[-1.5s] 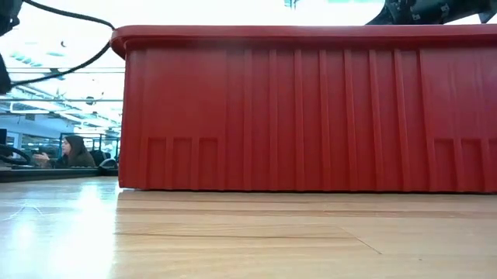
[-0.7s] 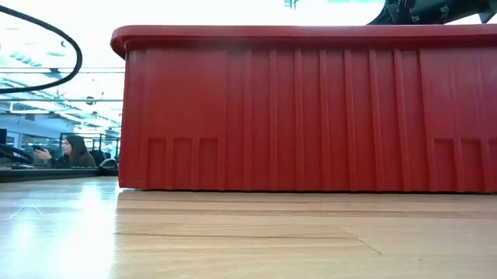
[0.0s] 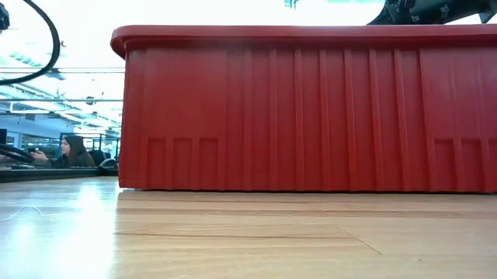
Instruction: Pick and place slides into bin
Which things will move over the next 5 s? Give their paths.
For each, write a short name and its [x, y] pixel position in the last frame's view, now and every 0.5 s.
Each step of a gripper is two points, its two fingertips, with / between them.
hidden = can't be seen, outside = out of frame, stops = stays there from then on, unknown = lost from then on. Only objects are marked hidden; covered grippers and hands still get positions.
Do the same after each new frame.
left gripper: outside outside outside outside outside outside [223, 64]/[218, 66] [235, 98]/[231, 100] [248, 127]/[242, 128] [255, 144]/[248, 144] [262, 152]/[253, 152]

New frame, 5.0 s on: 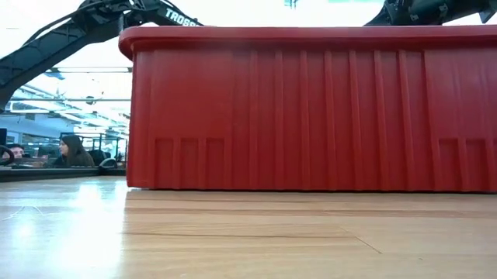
left gripper: [262, 152]/[253, 152] [268, 140]/[257, 141] [274, 129]/[261, 131] [263, 70]/[250, 71] [246, 9]/[235, 8] outside outside [198, 0]/[165, 9] outside [149, 13]/[98, 37] [135, 15]/[90, 42]
right gripper: [353, 36]/[356, 39] [353, 36]/[356, 39] [353, 36]/[356, 39] [358, 29]/[367, 35] [374, 28]/[387, 35] [372, 29]/[384, 41] [368, 14]/[384, 34] [379, 4]/[396, 29] [413, 0]/[424, 25] [385, 0]/[400, 26] [384, 0]/[397, 27]

